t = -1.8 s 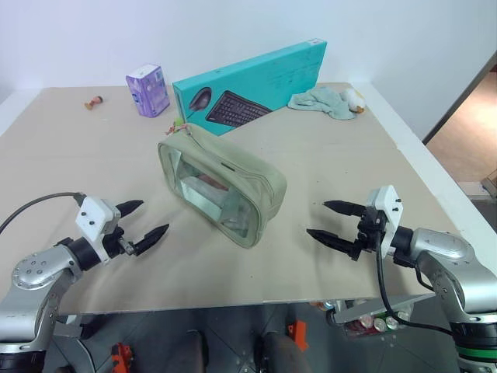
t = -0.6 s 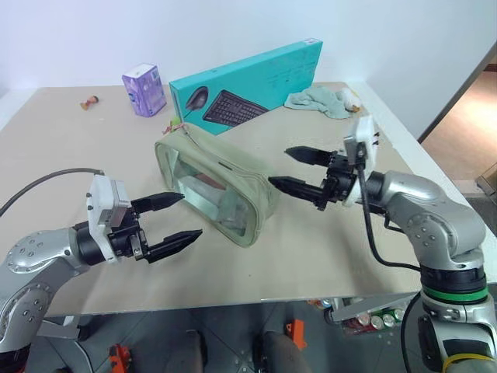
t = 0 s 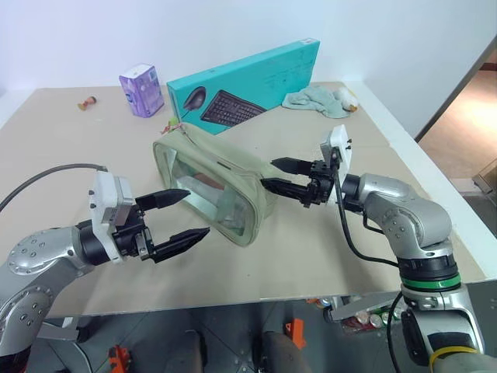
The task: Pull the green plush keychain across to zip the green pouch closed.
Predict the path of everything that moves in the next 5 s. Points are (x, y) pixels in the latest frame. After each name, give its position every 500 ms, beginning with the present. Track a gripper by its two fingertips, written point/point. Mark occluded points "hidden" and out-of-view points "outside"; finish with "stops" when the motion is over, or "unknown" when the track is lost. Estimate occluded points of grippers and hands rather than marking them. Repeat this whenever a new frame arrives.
green zippered pouch: (217, 183) (216, 183) (241, 169) (249, 163) (254, 159) (254, 159) (254, 159) (252, 159) (239, 165) (240, 174) (249, 176)
green plush keychain: (173, 125) (175, 124) (186, 124) (195, 120) (200, 117) (200, 117) (200, 117) (197, 118) (175, 134) (169, 157) (176, 163)
left gripper: (191, 192)/(210, 228) (191, 191)/(211, 228) (194, 190)/(214, 227) (194, 194)/(215, 230) (196, 193)/(218, 229) (203, 195)/(220, 234) (210, 197)/(222, 238) (210, 197)/(223, 237) (202, 200)/(218, 236) (192, 203)/(213, 238) (187, 199)/(209, 232)
right gripper: (270, 162)/(260, 181) (262, 172)/(256, 177) (294, 150)/(287, 155) (299, 131)/(294, 147) (314, 116)/(298, 143) (311, 133)/(290, 158) (307, 149)/(285, 168) (299, 162)/(290, 166) (294, 152)/(287, 158) (295, 152)/(288, 158) (304, 153)/(298, 159)

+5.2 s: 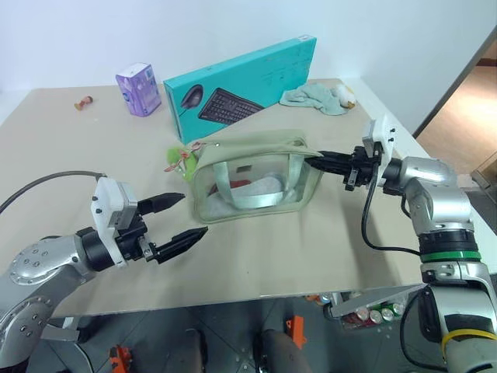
green plush keychain: (182, 162) (184, 157) (182, 156) (183, 152) (184, 148) (182, 143) (197, 141) (225, 139) (236, 146) stops
left gripper: (186, 196)/(208, 228) (158, 179)/(186, 200) (137, 150)/(165, 165) (155, 145)/(174, 160) (173, 140)/(184, 154) (178, 134)/(181, 141) (191, 134)/(195, 140) (215, 134)/(222, 146) (215, 143)/(229, 171) (189, 151)/(208, 180) (187, 158)/(205, 178)
right gripper: (311, 154)/(304, 159) (312, 160)/(305, 166) (309, 160)/(302, 166) (309, 162)/(302, 167) (310, 164)/(302, 169) (310, 166)/(302, 171) (310, 165)/(301, 170) (308, 164)/(300, 169) (307, 164)/(299, 169) (306, 164)/(297, 169) (305, 162)/(296, 172)

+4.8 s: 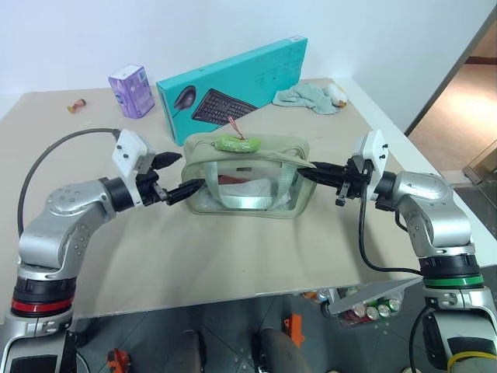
green zippered pouch: (248, 175) (250, 176) (253, 177) (258, 177) (260, 177) (261, 177) (264, 177) (267, 175) (269, 174) stops
green plush keychain: (237, 144) (239, 144) (243, 144) (249, 145) (251, 145) (251, 144) (260, 122) (268, 98) (283, 94) (306, 99) (352, 120)
left gripper: (182, 155)/(205, 180) (193, 162)/(204, 174) (200, 166)/(205, 170) (205, 166)/(210, 170) (206, 165)/(212, 170) (207, 165)/(213, 170) (211, 166)/(216, 171) (214, 164)/(219, 169) stops
right gripper: (305, 164)/(297, 169) (306, 160)/(294, 176) (302, 133)/(287, 167) (265, 117)/(251, 163) (250, 133)/(241, 164) (250, 139)/(243, 153) (263, 116)/(257, 125) (275, 90)/(267, 99) (290, 85)/(282, 95) (312, 89)/(304, 98) (357, 111)/(350, 118)

